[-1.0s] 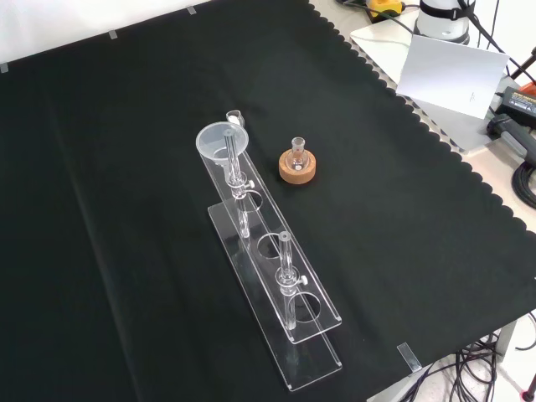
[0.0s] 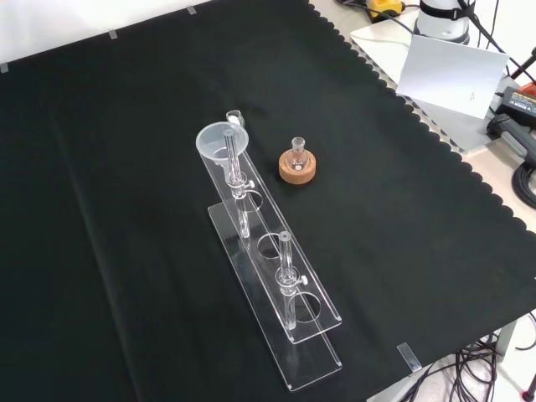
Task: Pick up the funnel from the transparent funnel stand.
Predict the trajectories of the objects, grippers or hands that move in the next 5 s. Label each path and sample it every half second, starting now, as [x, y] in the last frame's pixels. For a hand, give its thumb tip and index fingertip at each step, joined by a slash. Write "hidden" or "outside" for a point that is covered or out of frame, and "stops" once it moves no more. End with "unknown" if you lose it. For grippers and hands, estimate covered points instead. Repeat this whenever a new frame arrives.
translucent plastic funnel: [223, 147] [223, 147] [223, 147] [223, 147] [223, 147] [223, 147] [223, 147] [223, 147] [223, 147] [223, 141] [227, 124]
white five-fingered robot hand: outside outside [307, 23]/[209, 0] [289, 66]/[189, 48] [275, 103]/[178, 90] [266, 137]/[170, 131] [264, 153]/[171, 152] [260, 156]/[173, 159] [258, 155]/[181, 159] [256, 151]/[187, 153] [261, 135]/[191, 139]

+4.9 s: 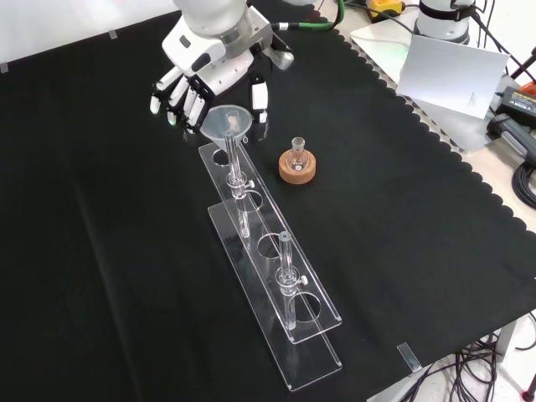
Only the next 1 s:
translucent plastic funnel: [226, 130] [231, 103] [237, 75]
white five-fingered robot hand: [260, 140]/[191, 144] [266, 115]/[193, 116] [271, 91]/[196, 89]

